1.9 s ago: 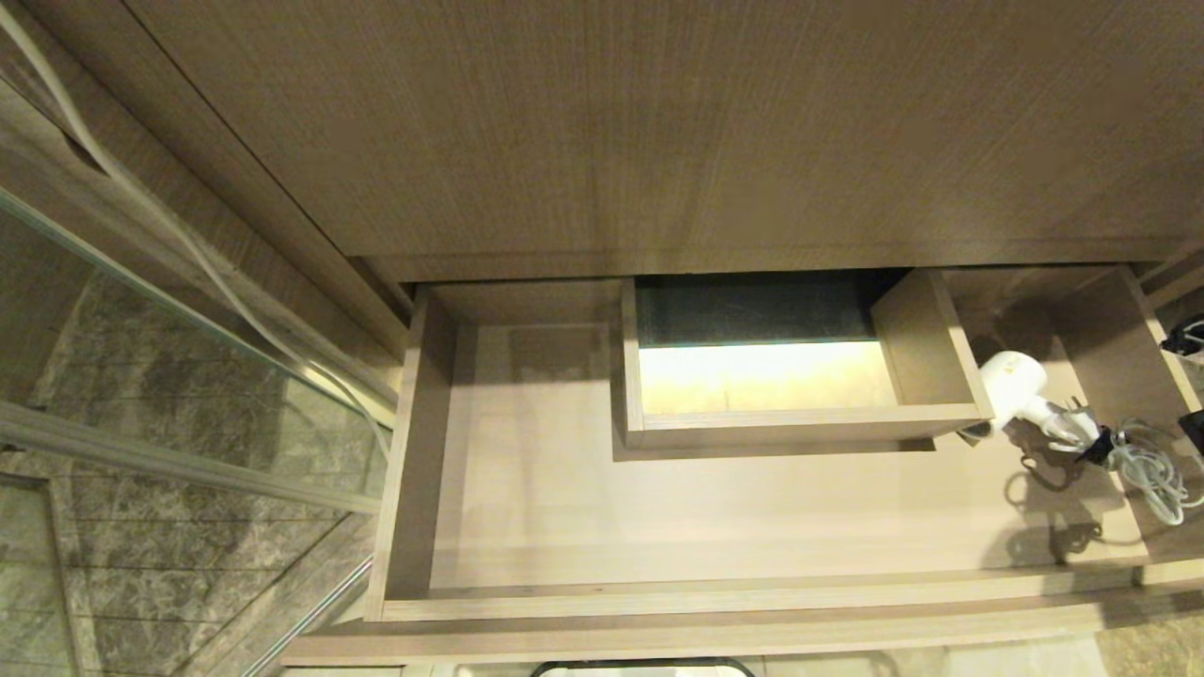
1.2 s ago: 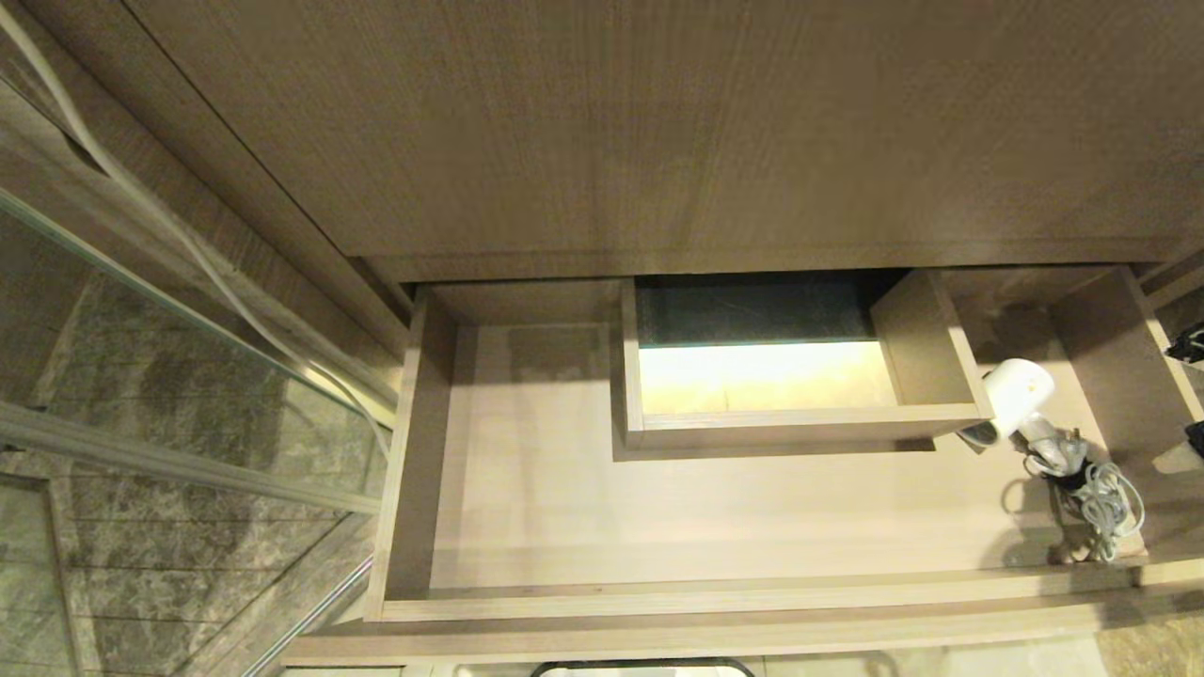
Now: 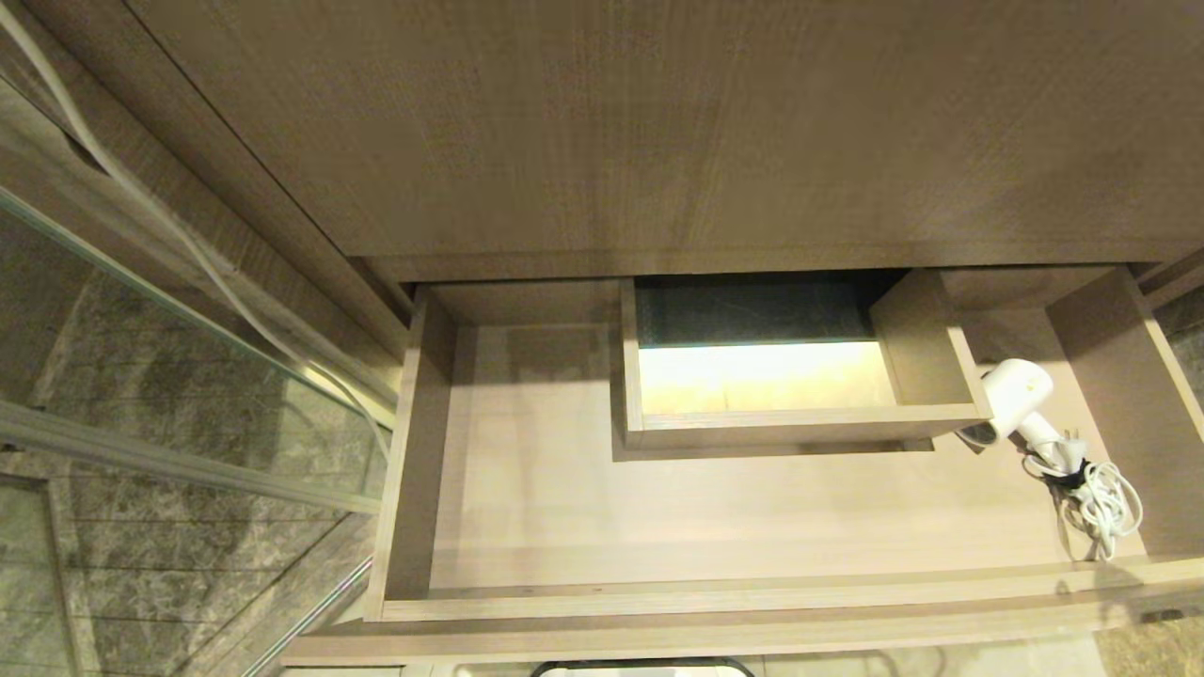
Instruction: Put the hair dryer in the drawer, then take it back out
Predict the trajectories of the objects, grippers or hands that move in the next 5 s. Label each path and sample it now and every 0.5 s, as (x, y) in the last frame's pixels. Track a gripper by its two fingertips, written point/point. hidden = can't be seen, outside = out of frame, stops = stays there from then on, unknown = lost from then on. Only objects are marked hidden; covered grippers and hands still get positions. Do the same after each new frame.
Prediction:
white hair dryer with cord: (1040, 434) (1040, 434) (1040, 433) (1029, 406) (1005, 340) hidden hidden hidden hidden hidden hidden
wide wooden drawer: (775, 461) (775, 461) (775, 459) (771, 435) (763, 369) (757, 343) (752, 317) (749, 301) stops
robot's right gripper: outside outside outside outside (1178, 454)/(1181, 453) (1149, 361)/(1151, 360) (1112, 339)/(1115, 339) (1047, 335)/(1049, 334) (985, 347)/(986, 344) (911, 354)/(911, 351) (852, 323)/(852, 321)

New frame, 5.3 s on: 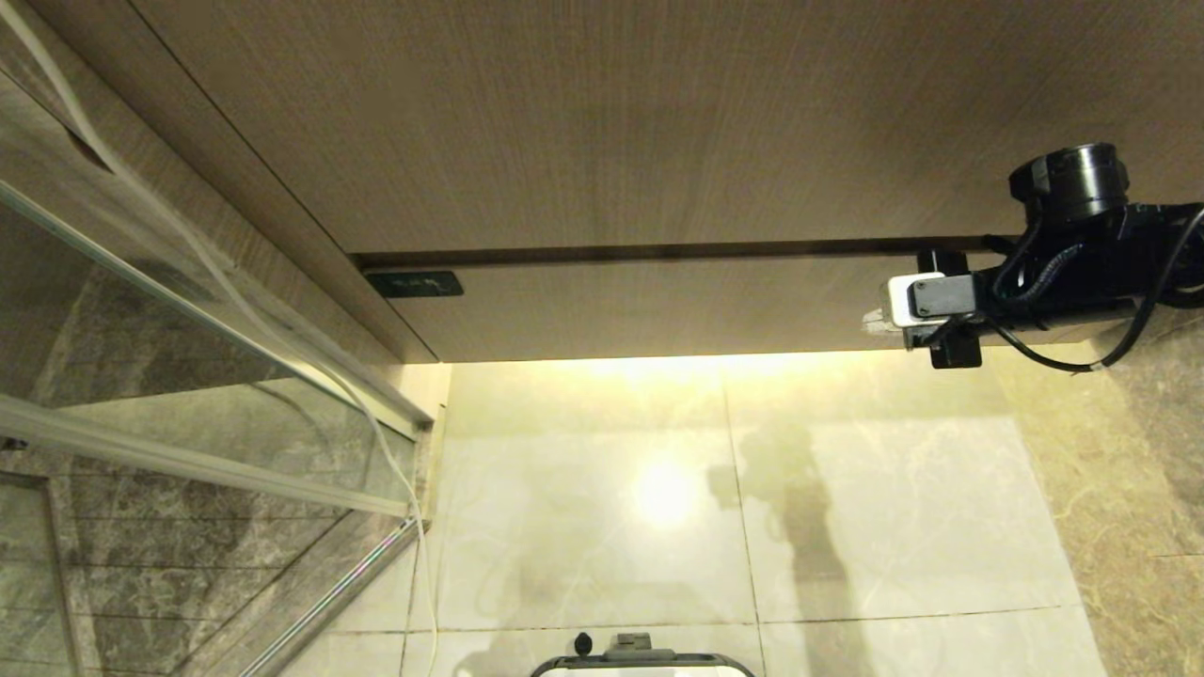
white hair dryer with cord: hidden hidden hidden hidden hidden hidden hidden (969, 286) (988, 318) (1009, 358) (1024, 397)
wide wooden drawer: (749, 297) (749, 297) (749, 297) (749, 297) (749, 301) (750, 306) (750, 311) (757, 338) (761, 361) (765, 386) (771, 425)
robot's right gripper: (860, 326)/(860, 324) (873, 341)/(873, 339) (867, 339)/(866, 290) (833, 330)/(841, 255) (809, 318)/(822, 242) (807, 332)/(820, 261) (839, 369)/(850, 298) (873, 407)/(880, 329) (940, 452)/(942, 362) (1082, 490)/(1096, 371) outside

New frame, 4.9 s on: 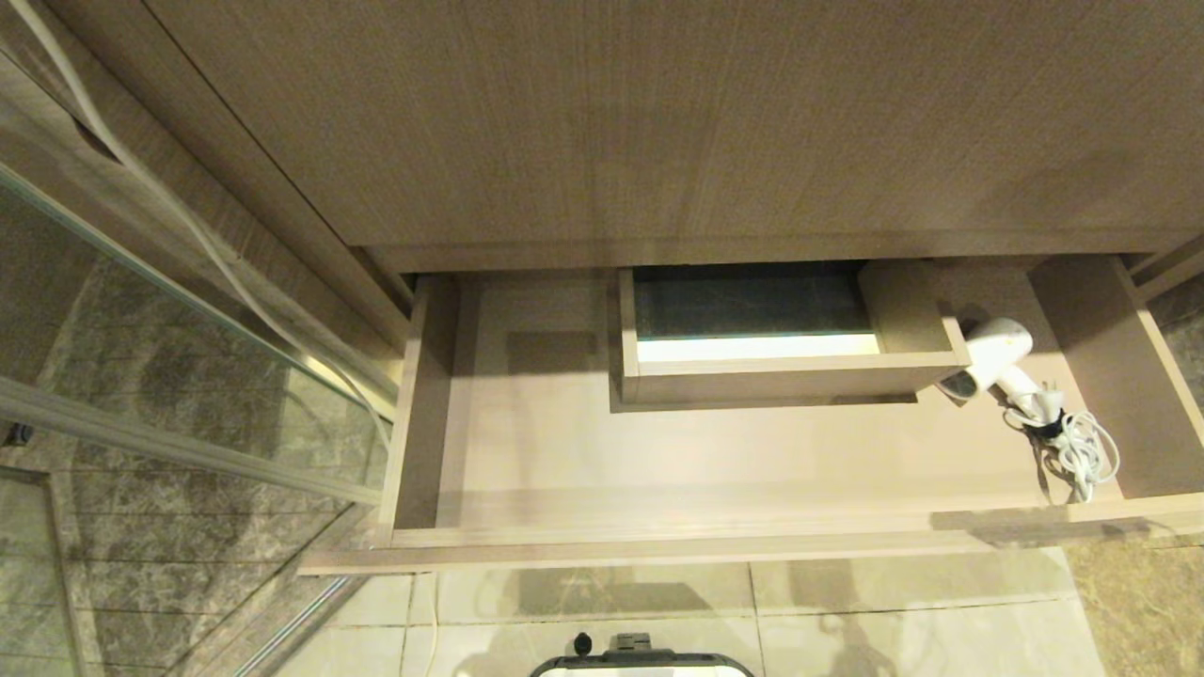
white hair dryer with cord: (1020, 387) (1035, 422) (1037, 427) (1037, 427) (1037, 427) (1036, 427) (1033, 430) (1033, 437) (1041, 437) (1037, 446) (1029, 449)
wide wooden drawer: (769, 416) (773, 448) stops
robot's right gripper: outside outside outside (1175, 527)/outside (1043, 460)/(1086, 421) (1014, 470)/(1060, 427) (1011, 474)/(1047, 440) (1032, 452)/(1044, 440) (1067, 435)/(1078, 421) (1094, 419)/(1096, 417) (1088, 438)/(1092, 434)

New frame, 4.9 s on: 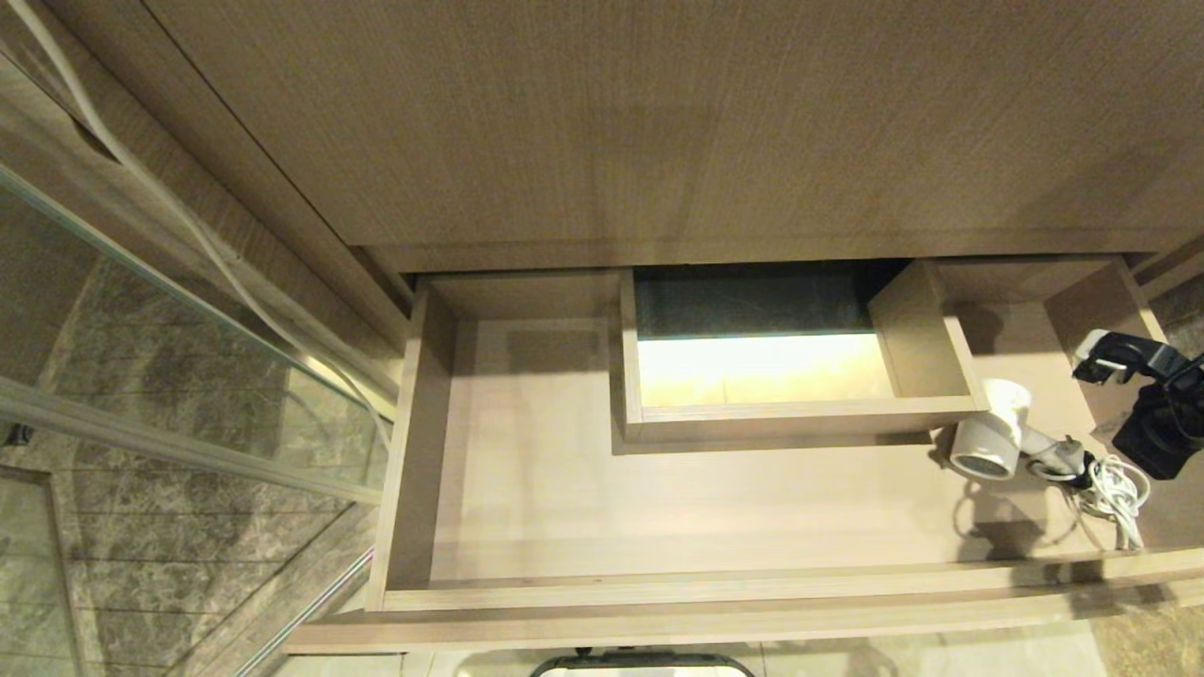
white hair dryer with cord: (1029, 449) (1029, 449) (1029, 449) (1029, 449) (1027, 448) (1041, 443) (1067, 436) (1094, 429) (1151, 401) (1188, 394) (1202, 408)
robot's right gripper: (1092, 438)/(1093, 437) (1049, 476)/(1071, 440) (1030, 479)/(1045, 423) (1009, 480)/(1025, 420) (999, 481)/(1014, 427) (1009, 461)/(1016, 437) (1038, 460)/(1044, 434) (1081, 457)/(1088, 429) (1154, 435)/(1167, 405) outside outside

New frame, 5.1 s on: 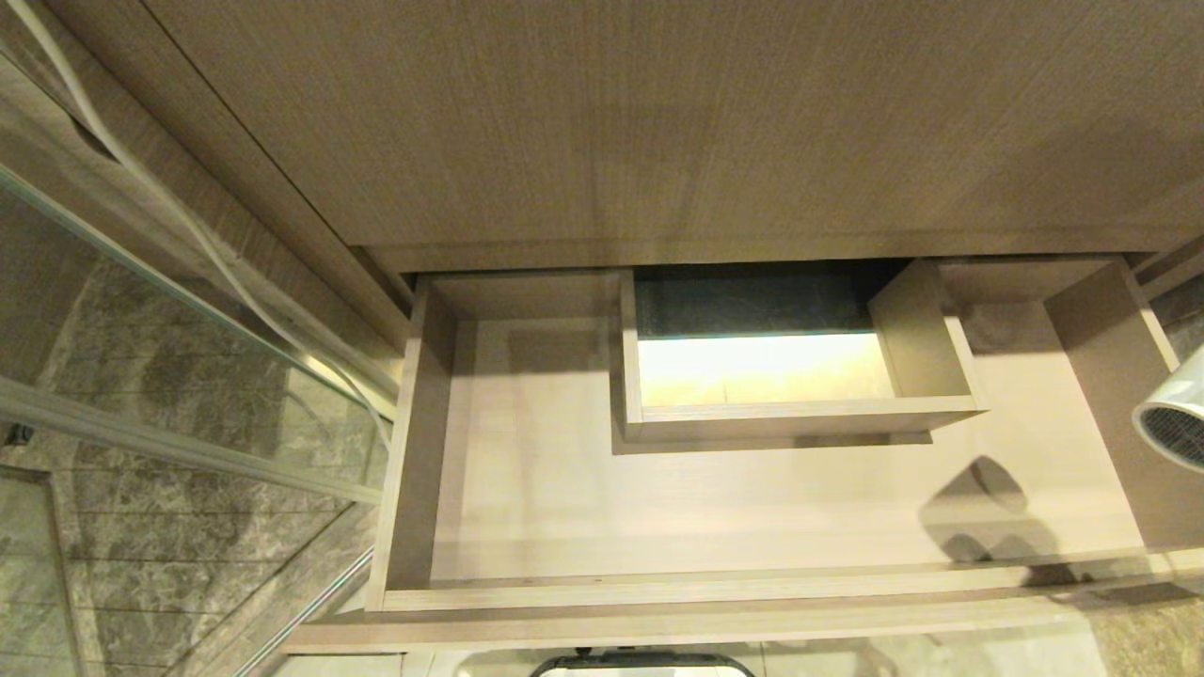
white hair dryer with cord: (1202, 410) (1202, 407) (1202, 399) (1202, 396) (1202, 395) (1202, 394) (1202, 377) (1202, 367) hidden hidden hidden
wide wooden drawer: (775, 453) (775, 453) (775, 453) (770, 461) (762, 472) (755, 482) (752, 485) (754, 507) (756, 531) (759, 549) (762, 567)

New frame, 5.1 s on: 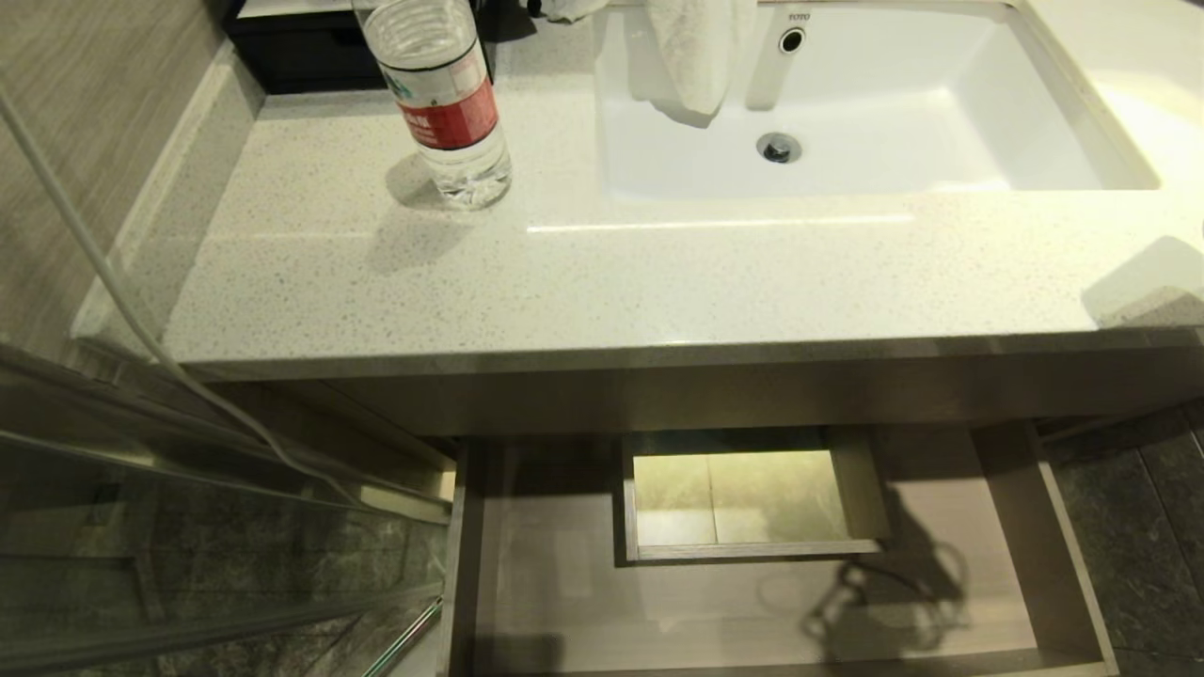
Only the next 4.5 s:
white hair dryer with cord: hidden hidden (1202, 182) (1202, 182) (1202, 182) (1202, 182) (1202, 181) (1202, 181) (1202, 162) (1202, 142)
wide wooden drawer: (762, 570) (764, 594) (764, 594) (764, 594) (764, 594) (764, 594) (764, 594) (764, 594) (763, 579) (762, 563)

